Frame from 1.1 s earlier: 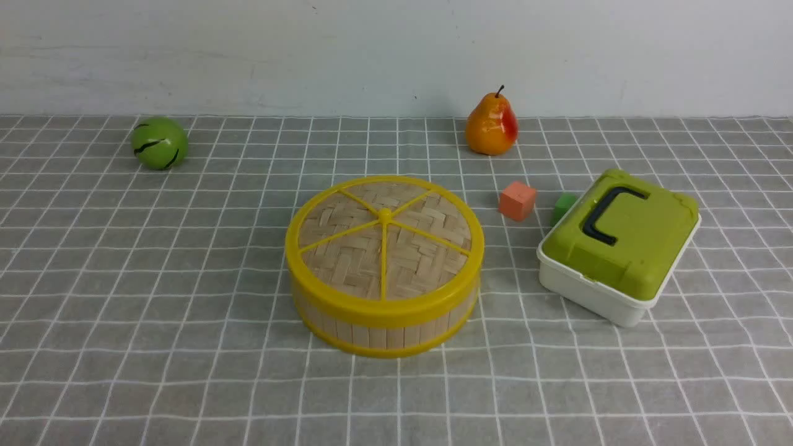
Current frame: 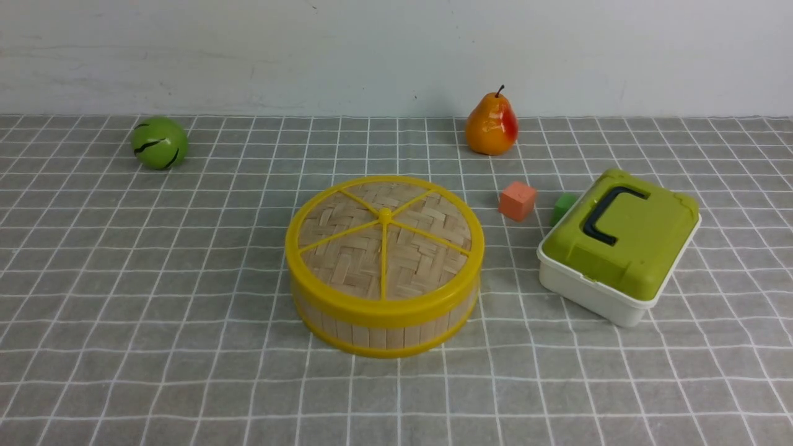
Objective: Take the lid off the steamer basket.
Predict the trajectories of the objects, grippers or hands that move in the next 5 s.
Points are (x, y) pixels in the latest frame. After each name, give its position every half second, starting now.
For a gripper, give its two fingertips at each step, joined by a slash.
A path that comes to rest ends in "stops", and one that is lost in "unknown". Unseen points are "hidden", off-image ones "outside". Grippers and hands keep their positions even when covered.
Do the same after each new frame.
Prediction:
yellow-rimmed woven bamboo steamer lid: (385, 244) (385, 244) (385, 244) (385, 244) (385, 244) (385, 244) (385, 244) (385, 244) (385, 243) (345, 241) (225, 236)
robot's left gripper: outside outside outside outside (228, 49)/(228, 49) (364, 171)/(364, 171) (378, 198)/(389, 201) (370, 202)/(402, 214) (380, 216)/(396, 221) (364, 120)/(376, 123) (61, 33)/(78, 35)

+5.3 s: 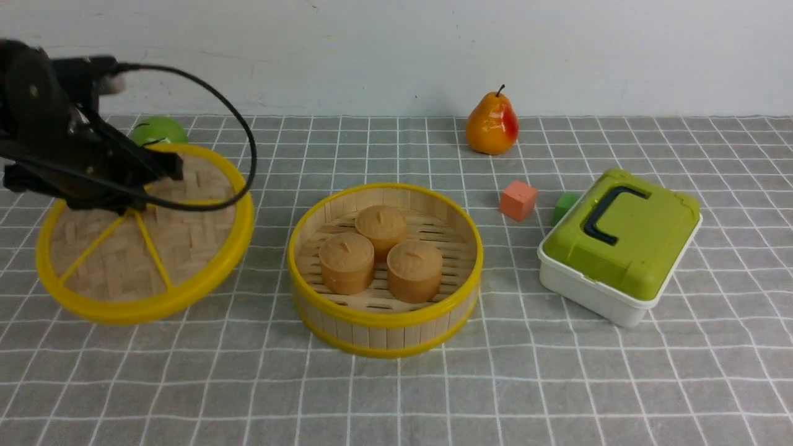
yellow-rimmed woven bamboo steamer lid: (145, 233) (186, 278) stops
robot's left gripper: (126, 200)/(139, 199) (173, 250)/(190, 247) (71, 2)/outside outside outside outside outside outside stops

